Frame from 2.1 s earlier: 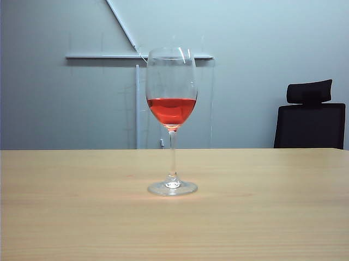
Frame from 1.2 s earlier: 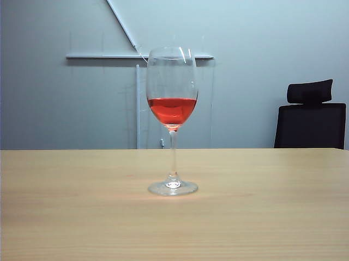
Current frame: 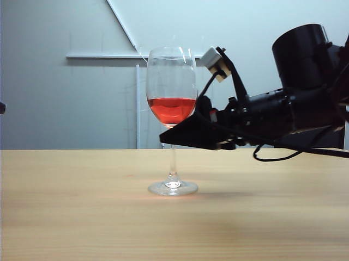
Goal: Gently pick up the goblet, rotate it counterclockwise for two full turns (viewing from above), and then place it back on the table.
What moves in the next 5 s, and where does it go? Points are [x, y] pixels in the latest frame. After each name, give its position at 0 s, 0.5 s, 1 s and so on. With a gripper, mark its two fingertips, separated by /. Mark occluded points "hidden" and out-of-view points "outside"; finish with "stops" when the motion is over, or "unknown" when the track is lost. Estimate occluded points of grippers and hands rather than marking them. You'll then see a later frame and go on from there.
goblet with red liquid: [172, 119] [172, 119] [170, 119] [169, 119] [168, 118] [168, 116] [173, 112] [175, 108] [175, 105] [182, 97] [175, 83]
robot's right gripper: [164, 138]/[183, 140] [157, 139]/[177, 140] [145, 135]/[165, 136] [148, 141]/[161, 141] [151, 140]/[158, 141] [154, 138]/[156, 139] [158, 137]/[159, 137] [162, 130]/[164, 131] [158, 124]/[160, 126] [170, 119]/[172, 120] [168, 101]/[170, 102]

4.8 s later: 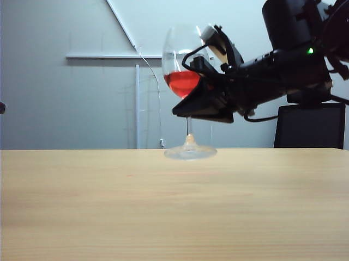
goblet with red liquid: [187, 90] [159, 72] [165, 61] [191, 52] [205, 60] [179, 75] [160, 60] [171, 59] [185, 59] [196, 64] [180, 95]
robot's left gripper: [4, 110]/[4, 110] [4, 110]/[4, 110] [3, 102]/[3, 102] stops
robot's right gripper: [174, 111]/[176, 112] [151, 108]/[153, 109] [145, 71]/[147, 72] [174, 50]/[176, 52] [185, 81]/[187, 83] [167, 96]/[169, 98] [148, 88]/[151, 89] [141, 50]/[143, 51] [164, 54]/[166, 55] [178, 86]/[180, 88] [164, 121]/[167, 121]

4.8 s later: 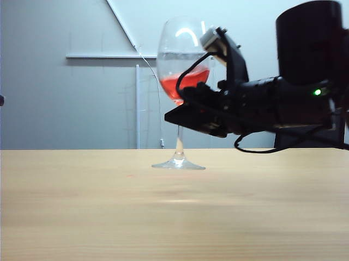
goblet with red liquid: [182, 91] [176, 102] [173, 108] [170, 110] [169, 112] [170, 116] [168, 117] stops
robot's left gripper: [3, 102]/[3, 102] [2, 97]/[2, 97] [2, 96]/[2, 96] [2, 97]/[2, 97] [2, 96]/[2, 96] [2, 96]/[2, 96] [2, 97]/[2, 97] [2, 96]/[2, 96] outside outside outside
robot's right gripper: [168, 115]/[170, 116] [163, 126]/[165, 126] [162, 131]/[164, 131] [158, 132]/[161, 132] [158, 135]/[160, 135] [158, 139]/[160, 139] [156, 139]/[161, 139] [157, 150]/[168, 150] [188, 132]/[200, 132] [244, 59]/[244, 59] [267, 34]/[267, 34]

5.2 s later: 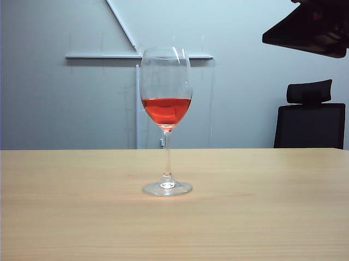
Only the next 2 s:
robot's right gripper: [267, 36]/[267, 36] [317, 19]/[318, 19] outside outside outside

